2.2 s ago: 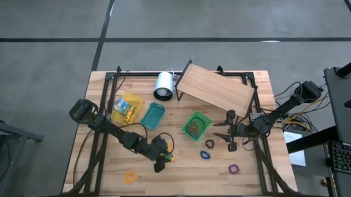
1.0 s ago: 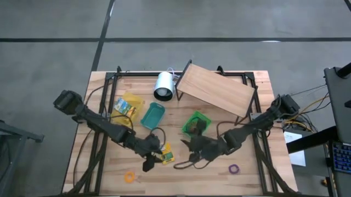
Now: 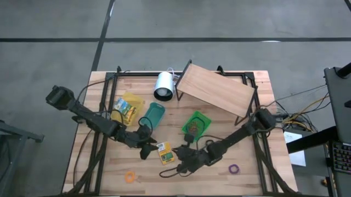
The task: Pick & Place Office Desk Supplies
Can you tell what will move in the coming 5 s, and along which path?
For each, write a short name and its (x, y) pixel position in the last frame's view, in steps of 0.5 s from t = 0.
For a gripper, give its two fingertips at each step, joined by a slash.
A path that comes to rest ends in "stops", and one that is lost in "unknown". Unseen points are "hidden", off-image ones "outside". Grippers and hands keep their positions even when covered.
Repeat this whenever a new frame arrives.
robot's left gripper: (157, 142)/(158, 149) (156, 140)/(158, 146) (155, 143)/(158, 149) (156, 141)/(159, 145) (155, 141)/(159, 146) (156, 141)/(159, 145) (156, 141)/(160, 146) (156, 141)/(160, 146) (156, 141)/(160, 146) (158, 145)/(161, 149) (157, 152)/(161, 156)

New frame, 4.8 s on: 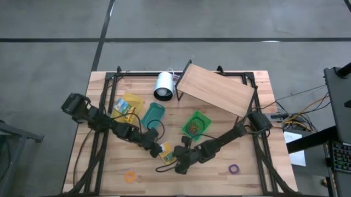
robot's left gripper: (158, 149)/(161, 153) (158, 153)/(161, 157) (160, 155)/(162, 158) stops

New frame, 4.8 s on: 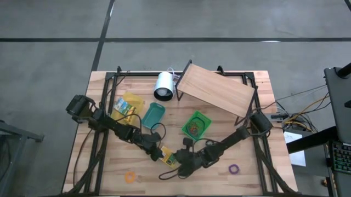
yellow crayon box: (168, 156) (168, 156) (169, 156) (170, 156) (170, 156) (163, 147) (153, 135) (142, 120) (126, 101) (125, 103) (128, 105)
robot's left gripper: (162, 156)/(162, 157) (162, 156)/(162, 157) (162, 156)/(163, 157) (163, 156)/(164, 157) (164, 156)/(164, 157) (165, 156)/(165, 157) (154, 137)/(155, 138) (135, 123)/(136, 123) (120, 101)/(121, 101) (123, 106)/(124, 107) (126, 108)/(128, 110)
robot's right gripper: (173, 154)/(173, 154) (178, 154)/(178, 154) (191, 145)/(191, 145) (195, 143)/(195, 143) stops

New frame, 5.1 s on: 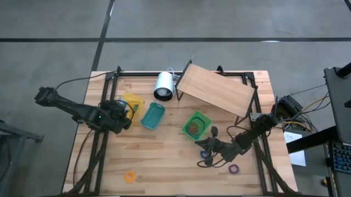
robot's left gripper: (127, 108)/(128, 110) (127, 109)/(130, 112) (126, 107)/(132, 112) (127, 101)/(133, 105) (142, 111)/(145, 116) (142, 112)/(144, 117) (144, 119)/(144, 125) (145, 134)/(144, 140) (146, 149)/(145, 156) (136, 163)/(135, 170) (133, 172)/(131, 178)
robot's right gripper: (195, 142)/(195, 142) (195, 142)/(195, 142) (195, 142)/(195, 142) (195, 142)/(195, 142) (195, 142)/(195, 142) (195, 142)/(195, 142) (204, 122)/(204, 122) (210, 115)/(210, 115) stops

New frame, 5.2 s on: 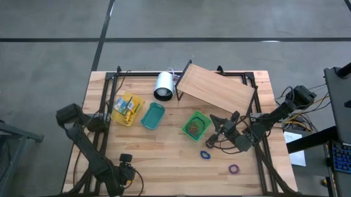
orange hair tie: (129, 177) (129, 177) (129, 178) (129, 178) (135, 167) (140, 155) (146, 134) (151, 119) hidden hidden hidden
robot's left gripper: (132, 172)/(130, 178) (131, 170)/(130, 176) (131, 174)/(131, 176) (131, 175)/(131, 175) (131, 174)/(131, 175) (140, 159)/(140, 159) (148, 131)/(148, 131) (149, 113)/(149, 113) (151, 116)/(151, 116) (151, 118)/(153, 120) (151, 116)/(155, 119)

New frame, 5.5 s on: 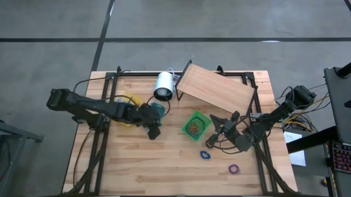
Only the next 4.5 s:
robot's left gripper: (159, 120)/(161, 124) (161, 139)/(160, 146) (150, 141)/(148, 148) (140, 135)/(137, 141) stops
robot's right gripper: (210, 115)/(210, 115) (210, 115)/(210, 115) (210, 115)/(210, 115) (210, 115)/(210, 115) (210, 115)/(210, 115) (206, 116)/(206, 116) (205, 116)/(205, 116) (205, 125)/(205, 125) (204, 126)/(204, 126) (201, 138)/(201, 138)

